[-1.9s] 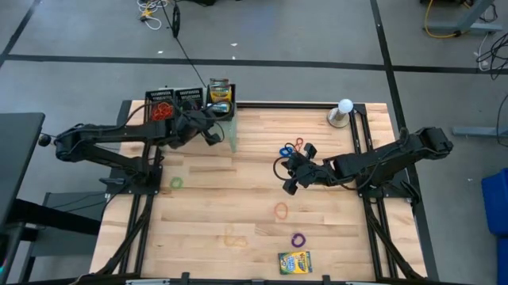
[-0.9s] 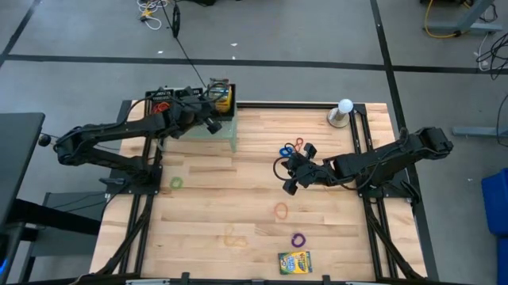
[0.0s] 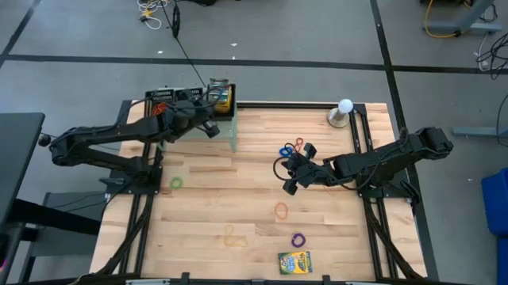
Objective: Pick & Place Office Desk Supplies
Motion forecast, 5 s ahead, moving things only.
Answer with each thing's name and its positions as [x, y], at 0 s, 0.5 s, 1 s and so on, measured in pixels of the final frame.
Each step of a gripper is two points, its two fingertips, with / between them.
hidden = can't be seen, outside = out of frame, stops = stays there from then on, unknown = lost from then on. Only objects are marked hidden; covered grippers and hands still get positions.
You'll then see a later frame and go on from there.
robot's left gripper: [215, 102]/[215, 103] [230, 145]/[230, 145] [237, 189]/[237, 189] [243, 194]/[243, 195] [243, 195]/[243, 196] [243, 195]/[243, 196] [245, 194]/[245, 195] [248, 181]/[248, 184] [248, 176]/[249, 181] stops
robot's right gripper: [282, 164]/[282, 163] [294, 168]/[294, 168] [301, 162]/[302, 162] [301, 150]/[306, 147] [302, 157]/[307, 154] [317, 182]/[323, 177] [318, 183]/[322, 181] [316, 179]/[317, 179] [320, 185]/[323, 183] [321, 187]/[324, 184] [307, 183]/[307, 183]

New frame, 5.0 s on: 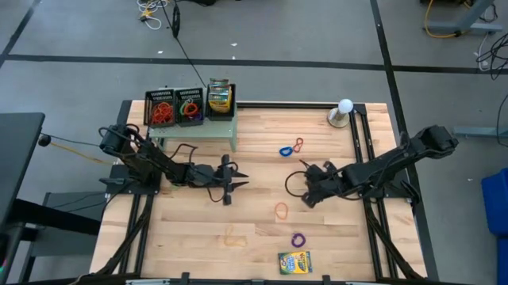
yellow rubber band: hidden [279, 191] [273, 190] [271, 185] [244, 166] [201, 130] [176, 109] [161, 102] [165, 109] stops
robot's left gripper: [249, 177]/[249, 182] [265, 184]/[265, 190] [273, 183]/[273, 189] [274, 184]/[274, 185] [253, 167]/[253, 167] [195, 120]/[195, 120] [157, 88]/[157, 88] [147, 90]/[148, 90] [146, 101]/[153, 105] [153, 109]/[161, 115] [168, 146]/[168, 146]
robot's right gripper: [307, 183]/[307, 183] [281, 187]/[281, 187] [277, 190]/[277, 190] [275, 191]/[275, 190] [275, 186]/[277, 181] [277, 183]/[277, 182] stops

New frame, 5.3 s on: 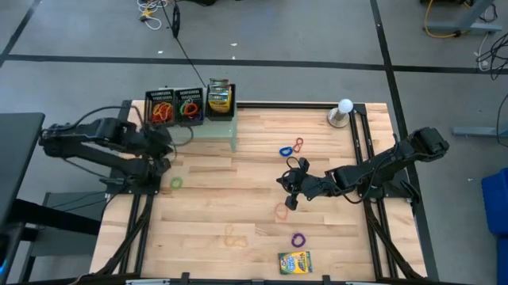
green hair tie: [176, 183] hidden hidden hidden hidden hidden hidden hidden hidden [195, 113] [195, 113]
robot's left gripper: [174, 151]/[174, 151] [178, 187]/[178, 188] [177, 186]/[181, 192] [180, 184]/[184, 188] [185, 188]/[185, 189] [205, 191]/[205, 192] [199, 134]/[200, 135] [192, 104]/[192, 104] [191, 106]/[194, 109] [187, 98]/[192, 102] [204, 135]/[204, 136]

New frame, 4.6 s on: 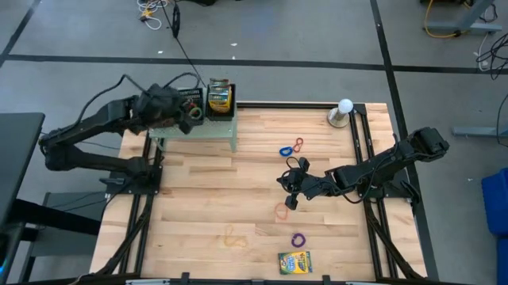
yellow rubber band: [234, 237] [234, 237] [234, 237] [234, 237] [234, 237] [234, 238] [234, 238] [234, 238] [232, 231] [222, 179] [197, 115]
robot's left gripper: [188, 100]/[191, 103] [209, 148]/[209, 149] [219, 183]/[220, 183] [238, 183]/[238, 184] [240, 205]/[240, 205] [237, 229]/[235, 235] [232, 236]/[229, 244] [229, 241]/[227, 246] [226, 235]/[226, 235] [222, 170]/[222, 170] [192, 115]/[192, 115]

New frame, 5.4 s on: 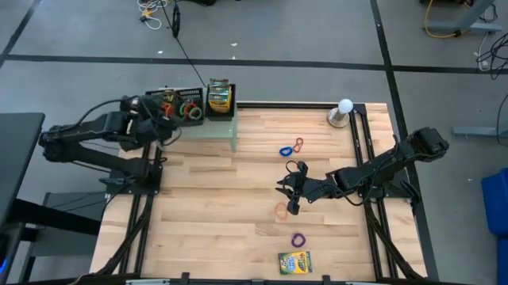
yellow rubber band: [168, 97] [158, 102] [163, 105] stops
red rubber band: [298, 145] [298, 145] [298, 145] [298, 145] [298, 145] [298, 145] [298, 145] [296, 146] [294, 147] [289, 152] [275, 169]
robot's left gripper: [162, 98]/[162, 98] [150, 103]/[150, 103] [154, 104]/[158, 106] [158, 101]/[163, 104] [205, 137]/[205, 137] [221, 186]/[221, 186] [224, 186]/[224, 187] [225, 181]/[225, 182] [224, 181]/[224, 182] [224, 179]/[224, 181] [228, 178]/[229, 184]
robot's right gripper: [276, 189]/[277, 183] [276, 189]/[277, 183] [276, 189]/[277, 183] [276, 189]/[277, 183] [280, 177]/[281, 175] [295, 163]/[295, 162] [299, 147]/[305, 145] [299, 147]/[303, 146] [298, 149]/[298, 149] [294, 152]/[294, 152] [279, 167]/[280, 166]

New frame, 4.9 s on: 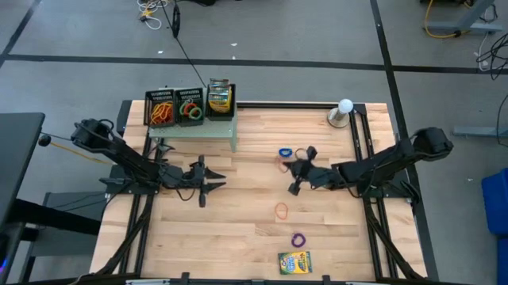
red rubber band: [281, 164] [252, 188] [247, 195] [247, 194] [242, 185] [218, 156] [196, 126] [175, 96] [167, 101] [164, 108] [165, 110]
robot's left gripper: [226, 177]/[226, 183] [241, 180]/[243, 189] [245, 189]/[245, 198] [245, 195]/[245, 196] [240, 184]/[240, 184] [211, 153]/[211, 154] [199, 125]/[200, 125] [169, 92]/[170, 92] [165, 95]/[166, 95] [154, 101]/[155, 101] [146, 100]/[156, 104]
robot's right gripper: [284, 163]/[284, 162] [258, 185]/[258, 185] [251, 192]/[251, 192] [251, 192]/[251, 191] [252, 191]/[252, 185] [252, 189]/[252, 186] stops

